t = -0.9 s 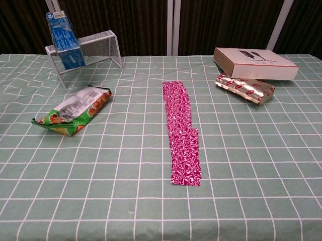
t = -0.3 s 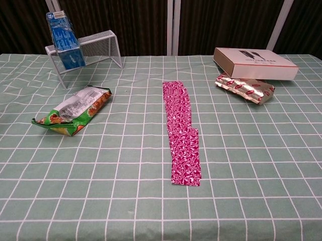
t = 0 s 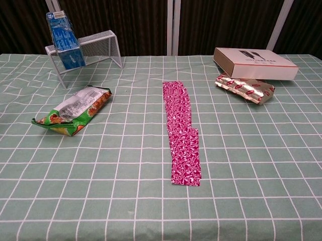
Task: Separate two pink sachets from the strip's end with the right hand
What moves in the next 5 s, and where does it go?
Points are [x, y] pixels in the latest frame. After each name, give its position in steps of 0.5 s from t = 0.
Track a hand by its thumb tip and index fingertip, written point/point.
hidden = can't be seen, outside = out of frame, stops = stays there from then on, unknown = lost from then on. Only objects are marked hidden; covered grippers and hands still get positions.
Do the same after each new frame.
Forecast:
pink patterned sachet: [186, 168] [186, 168] [186, 168] [186, 168] [186, 168] [186, 168] [186, 168] [193, 166] [213, 161] [234, 153] [235, 153]
silver and black robot hand: outside [319, 81]/[314, 67] [282, 148]/[245, 129] [246, 163]/[207, 141] [227, 168]/[191, 144] [225, 166]/[193, 144] [219, 174]/[188, 155] [221, 179]/[191, 160] [241, 174]/[213, 157] [262, 159]/[235, 147] [268, 152]/[241, 140]

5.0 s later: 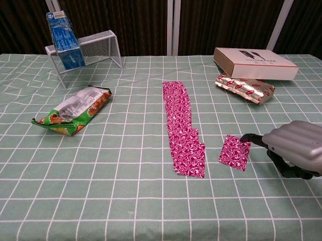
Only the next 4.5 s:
pink patterned sachet: [235, 153] [232, 150] [240, 138] [241, 136] stops
pink patterned sachet: [192, 159] [192, 159] [192, 159] [192, 159] [192, 159] [194, 159] [210, 159] [240, 162] [260, 167] [260, 167]
silver and black robot hand: [268, 152]/[241, 140] [259, 160]/[231, 149] [266, 149]/[240, 138] [257, 141]/[231, 131] [232, 152]/[206, 142] [218, 163]/[193, 153] [233, 166]/[207, 155] [265, 169]/[236, 158] [299, 174]/[268, 162] [295, 150]/[263, 136]

